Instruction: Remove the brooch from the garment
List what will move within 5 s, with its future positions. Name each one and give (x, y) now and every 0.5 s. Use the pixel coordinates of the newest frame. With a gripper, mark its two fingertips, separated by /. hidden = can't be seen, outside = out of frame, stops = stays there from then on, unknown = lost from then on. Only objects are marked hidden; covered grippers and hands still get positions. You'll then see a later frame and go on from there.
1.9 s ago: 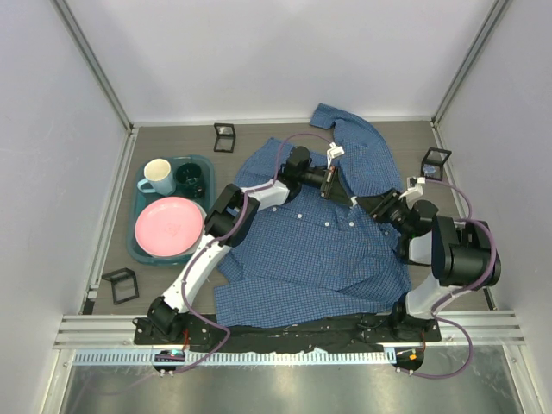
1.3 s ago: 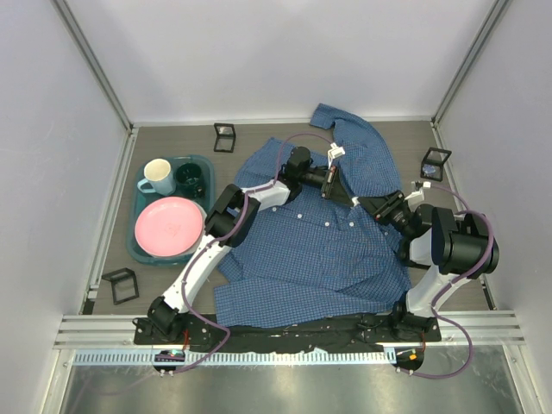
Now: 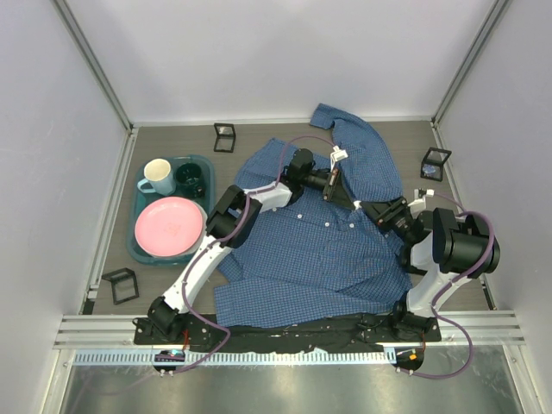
robot's left gripper: (354, 207)/(354, 207) (353, 205)/(353, 205) (354, 205)/(354, 205) (354, 206)/(354, 206) (353, 205)/(353, 205) (348, 197)/(353, 199) (350, 202)/(357, 204) (351, 198)/(359, 201) (355, 199)/(360, 200) stops

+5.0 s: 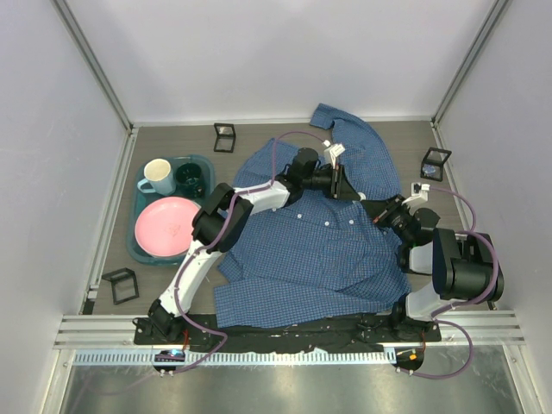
robot's left gripper: (357, 197)/(359, 198) (357, 196)/(360, 197) (356, 193)/(358, 193) (353, 193)/(359, 194) (354, 192)/(356, 192) (351, 192)/(355, 193) (353, 193)/(356, 195) (355, 195)/(356, 195) (358, 203)/(359, 204) (357, 193)/(358, 194) (352, 184)/(352, 185)
robot's right gripper: (363, 201)/(363, 201) (363, 200)/(363, 200) (363, 198)/(363, 198) (363, 198)/(363, 198) (363, 199)/(363, 199) (362, 199)/(362, 199) (362, 198)/(362, 198) (362, 199)/(365, 201) (381, 213)/(386, 219) (383, 225)/(386, 232) (402, 228)/(405, 234)

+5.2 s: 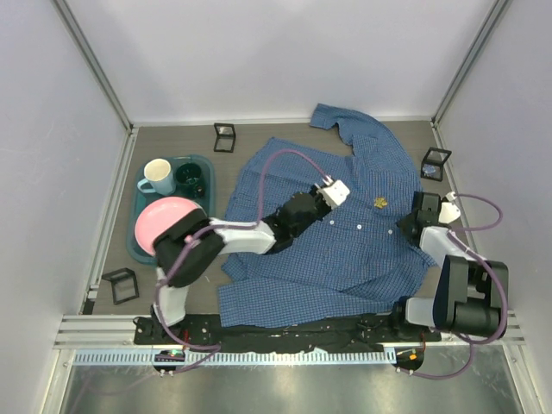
white round brooch: hidden (304, 210) (298, 217) (302, 215) (303, 216) (299, 216) (295, 217) (292, 218) (291, 219) stops
robot's left gripper: (332, 191)/(332, 191) (300, 209)/(301, 209) (292, 215)/(292, 215) (296, 212)/(296, 212) (297, 213)/(297, 213) (295, 215)/(295, 215) (290, 217)/(290, 217) (289, 217)/(289, 218) (287, 218)/(287, 218) (282, 219)/(283, 219) (281, 220)/(282, 220)
robot's right gripper: (403, 226)/(408, 234) (337, 221)/(347, 222) (308, 229)/(311, 223) (304, 222)/(305, 218) (304, 218)/(305, 214) (301, 217)/(301, 215) (296, 217)/(297, 216) (294, 217)/(294, 216) (294, 216)/(294, 216) (296, 212)/(299, 211) (296, 221)/(300, 217)

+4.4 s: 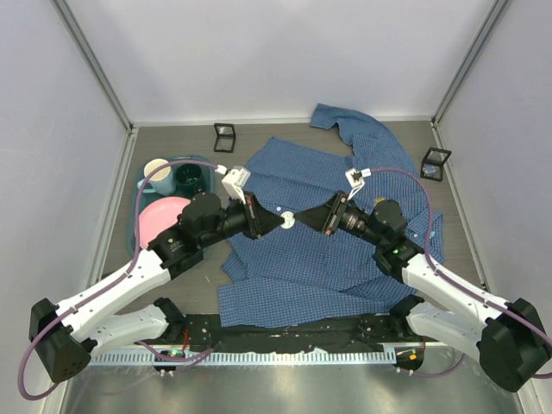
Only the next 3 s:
robot's right gripper: (295, 213)/(298, 212) (295, 217)/(299, 215) (293, 225)/(296, 220) (294, 222)/(295, 218) (293, 221)/(294, 219) stops

